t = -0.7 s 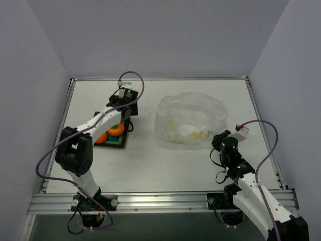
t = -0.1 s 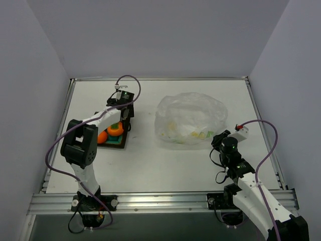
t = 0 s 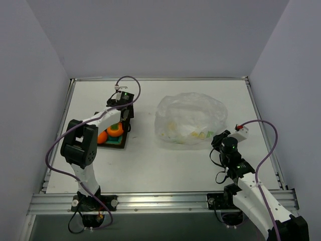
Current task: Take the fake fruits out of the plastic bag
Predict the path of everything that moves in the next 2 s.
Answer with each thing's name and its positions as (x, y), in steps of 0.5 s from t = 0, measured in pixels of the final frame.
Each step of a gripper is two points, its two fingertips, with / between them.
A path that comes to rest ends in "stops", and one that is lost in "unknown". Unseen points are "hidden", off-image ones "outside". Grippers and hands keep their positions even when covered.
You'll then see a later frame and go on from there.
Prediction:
robot's left gripper: (116, 115)/(127, 114) (113, 116)/(129, 114) (118, 96)/(134, 93) (89, 120)/(107, 120) (86, 126)/(105, 127)
robot's right gripper: (215, 136)/(216, 137) (214, 136)/(217, 137) (210, 132)/(223, 141) (226, 120)/(240, 129) (235, 120)/(250, 130)

